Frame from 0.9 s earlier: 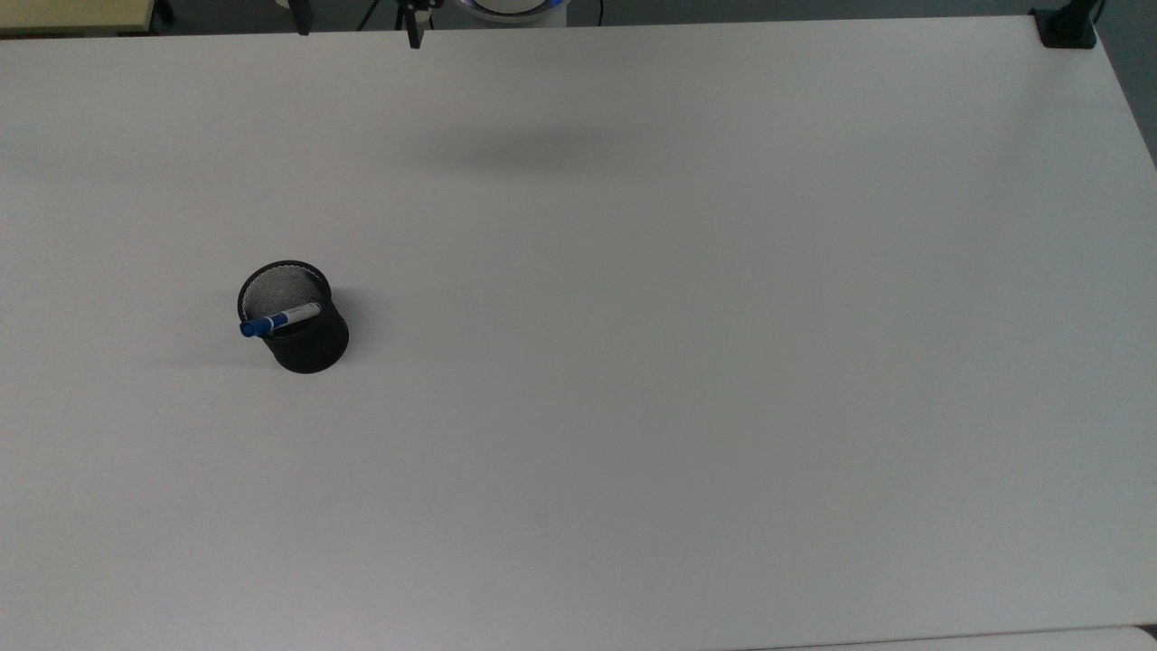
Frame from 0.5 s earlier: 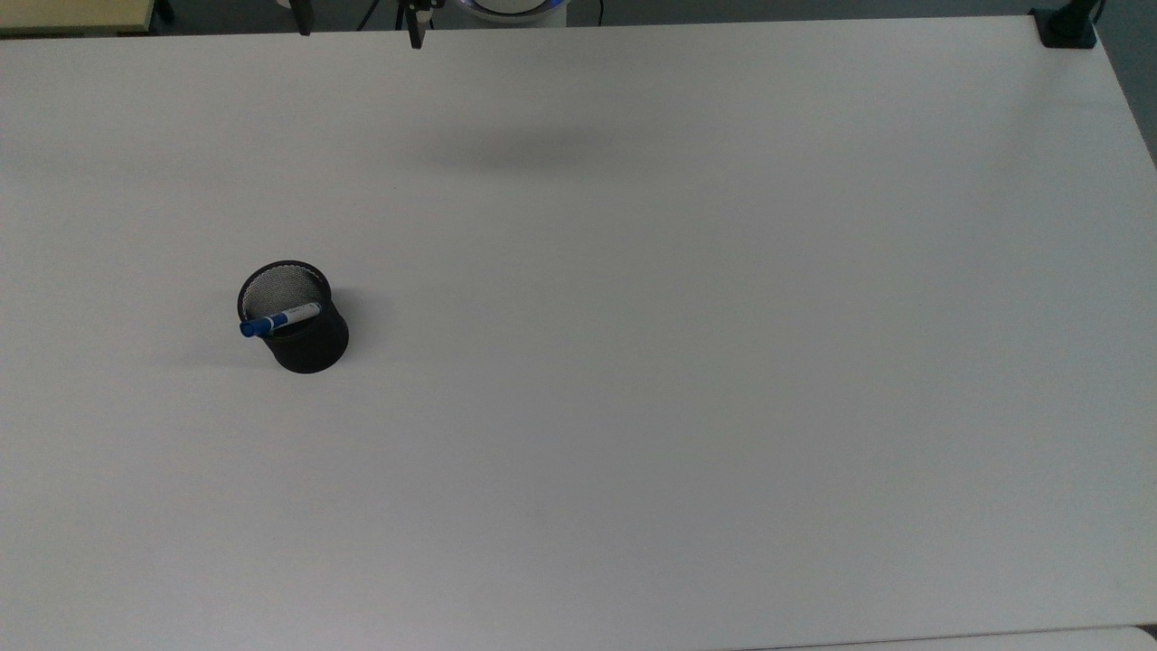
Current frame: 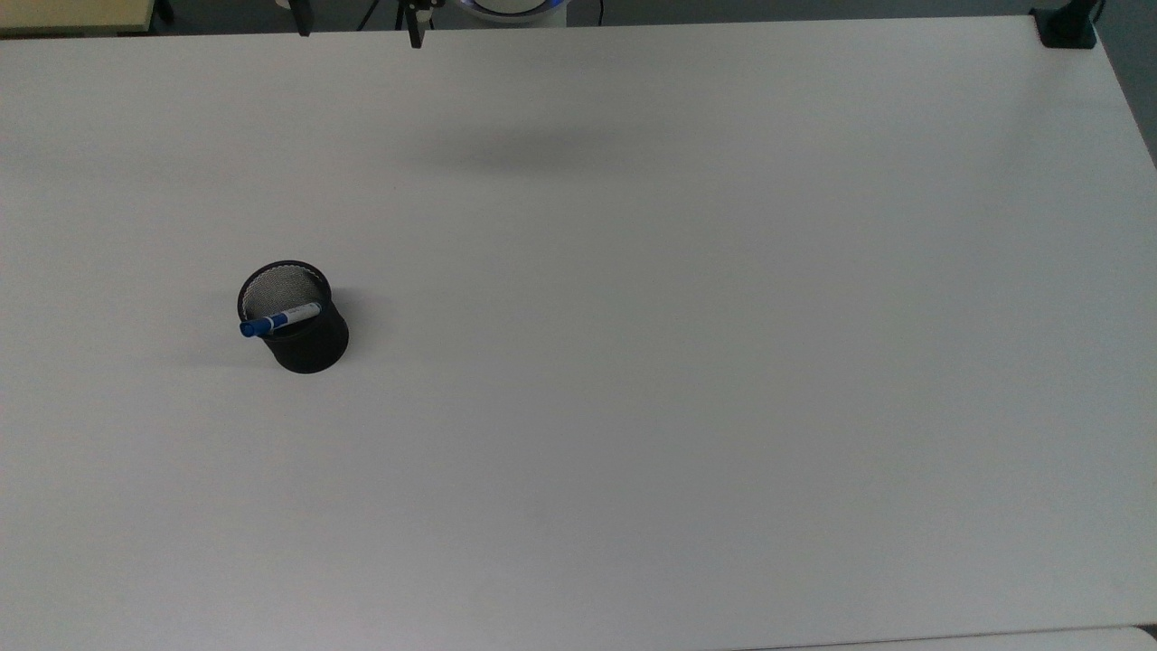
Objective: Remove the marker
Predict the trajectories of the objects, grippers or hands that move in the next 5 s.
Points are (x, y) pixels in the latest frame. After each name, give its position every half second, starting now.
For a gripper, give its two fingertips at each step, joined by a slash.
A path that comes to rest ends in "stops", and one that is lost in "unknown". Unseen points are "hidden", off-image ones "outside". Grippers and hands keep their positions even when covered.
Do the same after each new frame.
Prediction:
blue and white marker: (282, 318) (282, 318) (282, 318) (282, 318) (280, 317) (270, 283) (269, 151) (384, 132) (442, 201) (447, 220) (448, 228)
gripper: (311, 33)/(413, 43) (203, 93)/(308, 89) (150, 216)/(249, 229) (198, 317)/(282, 339) (241, 353)/(257, 357) (227, 338)/(243, 342) (224, 155)/(242, 158) (381, 186)/(396, 187) (430, 259)/(444, 259) (427, 273)/(456, 273) (388, 247)/(470, 251)

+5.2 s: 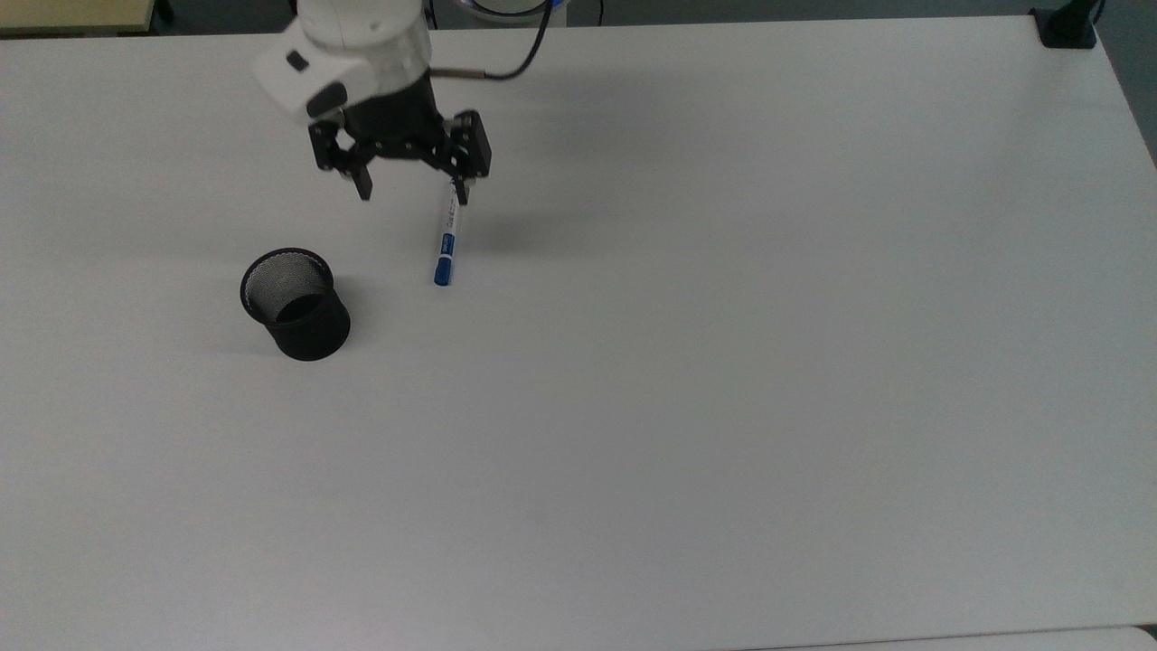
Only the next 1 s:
gripper: (371, 195)/(461, 199) (336, 2)/(437, 8) (289, 18)/(390, 30)

